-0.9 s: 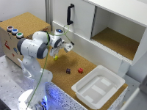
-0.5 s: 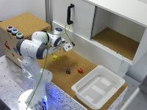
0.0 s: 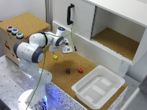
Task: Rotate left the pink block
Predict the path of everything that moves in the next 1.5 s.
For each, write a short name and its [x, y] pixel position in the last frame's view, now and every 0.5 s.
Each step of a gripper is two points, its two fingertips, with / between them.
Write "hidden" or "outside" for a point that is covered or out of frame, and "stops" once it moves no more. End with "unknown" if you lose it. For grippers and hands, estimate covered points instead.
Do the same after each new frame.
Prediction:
gripper: [63, 52]/[55, 53] [75, 61]/[67, 58] [81, 66]/[75, 62] [84, 69]/[78, 65]

